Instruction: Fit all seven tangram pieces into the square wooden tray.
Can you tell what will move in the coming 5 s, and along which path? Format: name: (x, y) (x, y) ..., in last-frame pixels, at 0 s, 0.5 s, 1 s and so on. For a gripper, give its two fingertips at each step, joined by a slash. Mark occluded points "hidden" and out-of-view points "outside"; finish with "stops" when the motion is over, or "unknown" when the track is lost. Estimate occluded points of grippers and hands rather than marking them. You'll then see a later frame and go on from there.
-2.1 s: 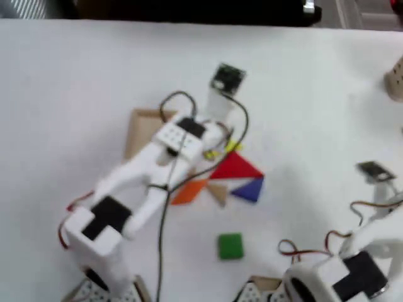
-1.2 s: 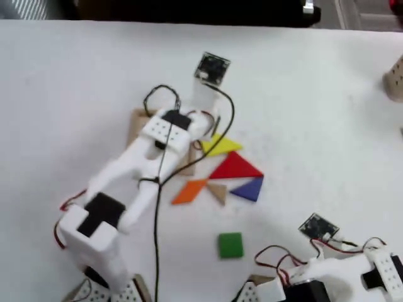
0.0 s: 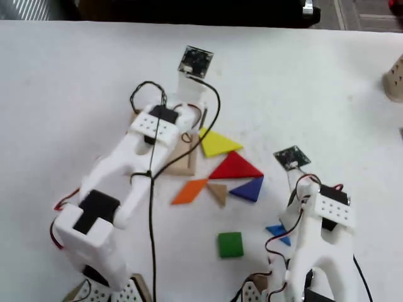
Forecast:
small blue triangle: (280, 233) (280, 233) (279, 233) (279, 225) (281, 212) (282, 200) (283, 195) (283, 193) (283, 193) hidden hidden
left gripper: (180, 125)/(191, 128) (178, 124)/(189, 126) (169, 120)/(180, 122) (163, 118)/(175, 120) (163, 118)/(175, 119) (164, 117)/(175, 119) (139, 125)/(151, 126) (111, 139)/(124, 139) (96, 147)/(111, 145) (80, 137)/(97, 133) (77, 133)/(95, 129)
right gripper: (285, 231)/(293, 228) (288, 238)/(297, 233) (285, 242)/(294, 240) (284, 234)/(293, 233) (289, 220)/(297, 220) (293, 205)/(302, 206) (289, 201)/(300, 201) (285, 199)/(297, 199) (276, 195)/(291, 195) (249, 197)/(265, 191) (239, 193)/(259, 191)

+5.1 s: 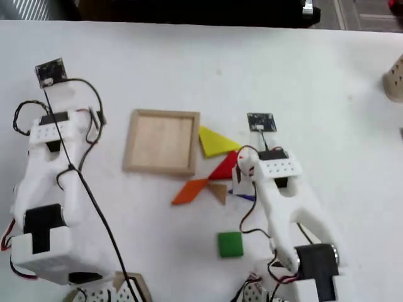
purple triangle: (250, 190) (246, 194) (243, 203) (243, 207) (221, 183) (194, 163) (173, 156) (161, 152) stops
left gripper: (77, 133)/(95, 128) (77, 133)/(95, 128) (77, 132)/(95, 127) (77, 131)/(95, 127) (77, 131)/(95, 127) (77, 131)/(95, 127) (77, 131)/(95, 126) (79, 130)/(96, 127) (86, 131)/(100, 129) (94, 136)/(107, 135) (116, 150)/(127, 150)
right gripper: (238, 191)/(259, 191) (232, 191)/(253, 185) (235, 195)/(246, 191) (237, 195)/(244, 192) (214, 173)/(222, 169) (196, 146)/(205, 142) (190, 127)/(203, 122) (192, 124)/(208, 118) (205, 146)/(222, 141) (217, 166)/(235, 161) (228, 176)/(246, 172)

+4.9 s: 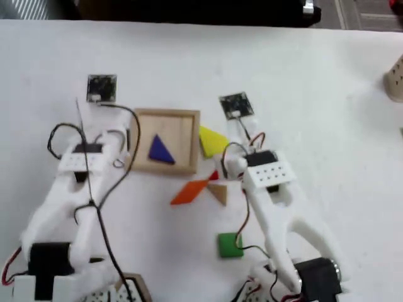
purple triangle: (161, 152) (161, 152) hidden hidden hidden (145, 157) hidden hidden hidden hidden (140, 160)
left gripper: (108, 152)/(120, 152) (147, 143)/(158, 146) (173, 157)/(183, 162) (150, 154)/(159, 157) (142, 153)/(151, 157) (134, 155)/(143, 160) (137, 157)/(147, 159) (142, 159)/(152, 161) (142, 162)/(152, 164) (130, 166)/(140, 168) (117, 169)/(127, 170)
right gripper: (225, 177)/(243, 173) (240, 172)/(258, 169) (241, 170)/(260, 167) (241, 171)/(260, 168) (240, 171)/(259, 169) (239, 173)/(258, 171) (239, 173)/(258, 171) (239, 173)/(258, 171) (239, 173)/(258, 171) (246, 171)/(265, 170) (248, 171)/(268, 171)

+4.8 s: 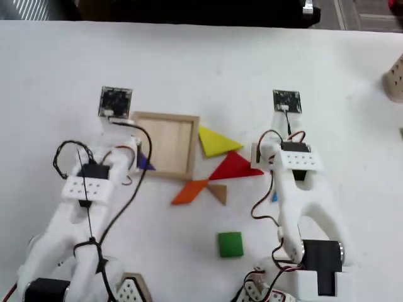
orange parallelogram: (190, 191) (190, 191) (189, 192) (187, 195) (185, 202) (184, 204) hidden hidden hidden (188, 167) hidden
small tan triangle: (219, 192) (219, 192) (219, 192) (219, 192) hidden hidden hidden hidden hidden (222, 205) (222, 205)
left gripper: (118, 169)/(128, 171) (108, 166)/(119, 167) (89, 156)/(99, 154) (78, 145)/(88, 141) (78, 145)/(88, 140) (74, 145)/(84, 140) stops
right gripper: (256, 168)/(276, 169) (230, 181)/(249, 177) (204, 193)/(221, 183) (196, 196)/(212, 185) (196, 208)/(210, 196) (190, 217)/(200, 201) (190, 228)/(192, 209) (188, 221)/(188, 208) (186, 211)/(188, 198) (181, 174)/(189, 163) (161, 153)/(169, 142)

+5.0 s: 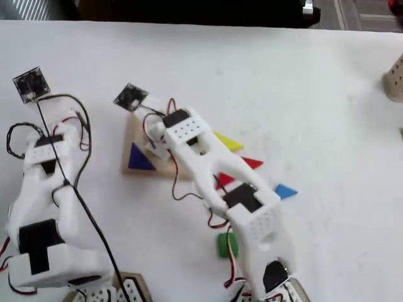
square wooden tray: (161, 145) (161, 145) (161, 145) (161, 145) (161, 145) (161, 145) (162, 147) (168, 153) (169, 153) (170, 155) (171, 158)
orange parallelogram: hidden hidden (165, 142) (165, 142) (165, 142) (165, 142) (166, 149) (162, 167) (164, 165) (167, 176) (167, 179)
left gripper: (74, 144)/(84, 139) (75, 142)/(85, 137) (76, 139)/(86, 135) (89, 142)/(100, 139) (129, 144)/(140, 145) (159, 140)/(169, 143) (158, 144)/(168, 148) (160, 158)/(169, 163) (150, 155)/(159, 159) (153, 161)/(161, 166) (158, 173)/(165, 179)
right gripper: (161, 153)/(169, 142) (169, 147)/(180, 137) (178, 141)/(191, 132) (207, 142)/(222, 137) (243, 154)/(259, 151) (244, 149)/(261, 147) stops

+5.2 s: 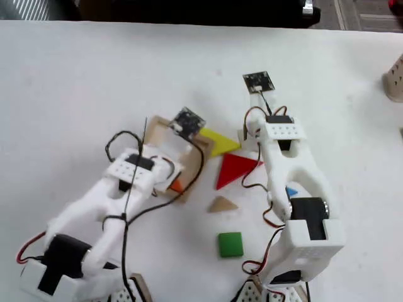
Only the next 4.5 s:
orange parallelogram: (166, 181) (162, 186) (163, 188) (165, 190) hidden (160, 185) stops
left gripper: (159, 178)/(167, 184) (159, 184)/(164, 192) (159, 185)/(165, 193) (161, 184)/(167, 191) (165, 196)/(170, 204) (156, 193)/(161, 201) (127, 161)/(137, 165) (120, 153)/(130, 155) (116, 145)/(132, 147) (116, 142)/(135, 144)

